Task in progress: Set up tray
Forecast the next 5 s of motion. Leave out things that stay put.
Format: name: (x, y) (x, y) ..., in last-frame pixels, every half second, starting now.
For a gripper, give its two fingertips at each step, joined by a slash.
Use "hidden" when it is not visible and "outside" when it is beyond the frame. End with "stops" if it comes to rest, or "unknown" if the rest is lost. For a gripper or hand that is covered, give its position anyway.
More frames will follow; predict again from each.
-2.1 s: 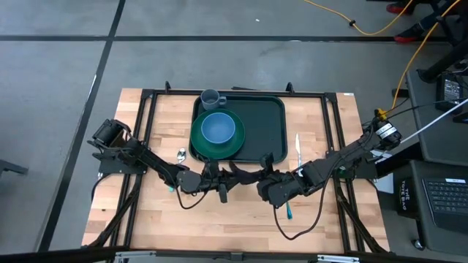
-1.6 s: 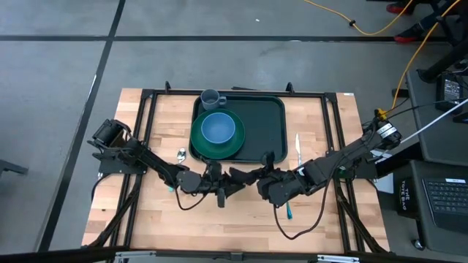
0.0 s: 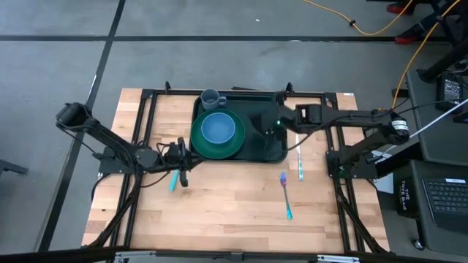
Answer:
black cloth napkin: (261, 123) (263, 112) (262, 110) (262, 114) (261, 119) (261, 122) (262, 125) stops
robot's left gripper: (207, 157)/(207, 157) (209, 146)/(210, 146) stops
robot's right gripper: (268, 113)/(268, 112) (268, 99)/(268, 98) (267, 95)/(267, 94) (267, 101)/(267, 100) (264, 113)/(264, 113) (263, 124)/(263, 124) (266, 133)/(266, 131) (265, 135)/(264, 132) (266, 137)/(266, 134) (266, 140)/(265, 136) (267, 142)/(264, 135)

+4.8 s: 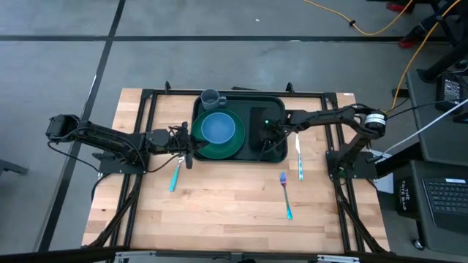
robot's left gripper: (210, 143)/(210, 143) (210, 143)/(210, 143) (210, 143)/(210, 143) (210, 143)/(210, 143) (210, 142)/(210, 142) (206, 140)/(206, 140) (197, 139)/(197, 139) (192, 143)/(192, 143) stops
robot's right gripper: (266, 140)/(264, 134) (266, 142)/(264, 134) (266, 146)/(264, 138) (266, 145)/(264, 138) (264, 145)/(262, 137) (259, 138)/(258, 134) (255, 141)/(255, 140) (258, 156)/(258, 155) (270, 175)/(270, 175) (282, 182)/(282, 182) (287, 185)/(289, 183)

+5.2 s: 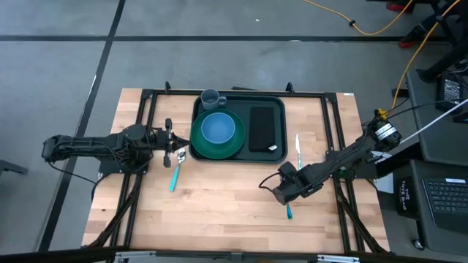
fork with teal handle: (286, 195) (286, 195) (286, 195) (286, 195) (286, 195) (287, 195) (281, 190) (269, 182) (259, 169) (252, 149) (260, 138)
robot's right gripper: (286, 186)/(289, 184) (285, 190)/(289, 187) (284, 190)/(288, 188) (284, 192)/(288, 189) (283, 191)/(287, 188) (285, 189)/(285, 188) (278, 184)/(278, 184) (263, 179)/(263, 179) (250, 162)/(251, 162) (246, 143)/(247, 142) (260, 131)/(260, 131)

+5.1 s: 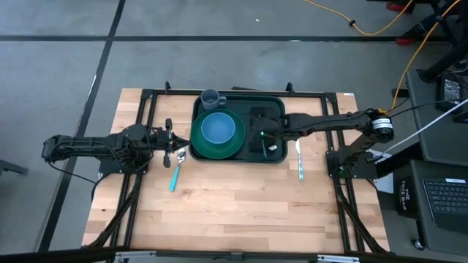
fork with teal handle: (262, 137) (259, 126) (261, 128) (263, 130) stops
robot's right gripper: (261, 129)/(261, 129) (259, 117)/(260, 117) (262, 120)/(262, 121) (264, 125)/(264, 125) stops

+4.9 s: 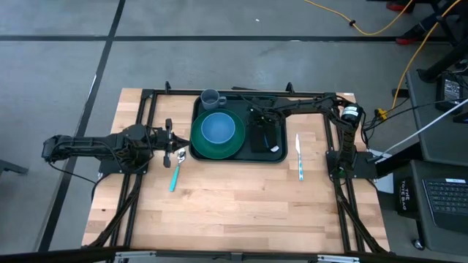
robot's right gripper: (261, 124)/(263, 124) (264, 125)/(266, 125) (264, 125)/(266, 125) (264, 124)/(266, 124) (264, 124)/(266, 124) (263, 124)/(268, 124) (261, 121)/(268, 120) (252, 119)/(258, 116) (255, 137)/(262, 133) (242, 157)/(248, 152) (242, 162)/(247, 157)

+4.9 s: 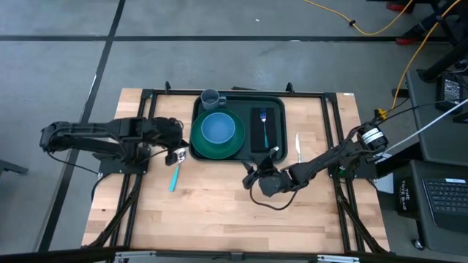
robot's left gripper: (189, 145)/(189, 145) (184, 143)/(184, 143) (176, 145)/(176, 145) (176, 145)/(176, 145) (179, 139)/(178, 145) (181, 144)/(179, 151) (186, 143)/(183, 150) (184, 142)/(182, 148) (185, 146)/(182, 151) stops
robot's right gripper: (242, 161)/(247, 156) (242, 165)/(245, 162) (240, 167)/(243, 164) (239, 168)/(242, 164) (239, 165)/(241, 161) stops

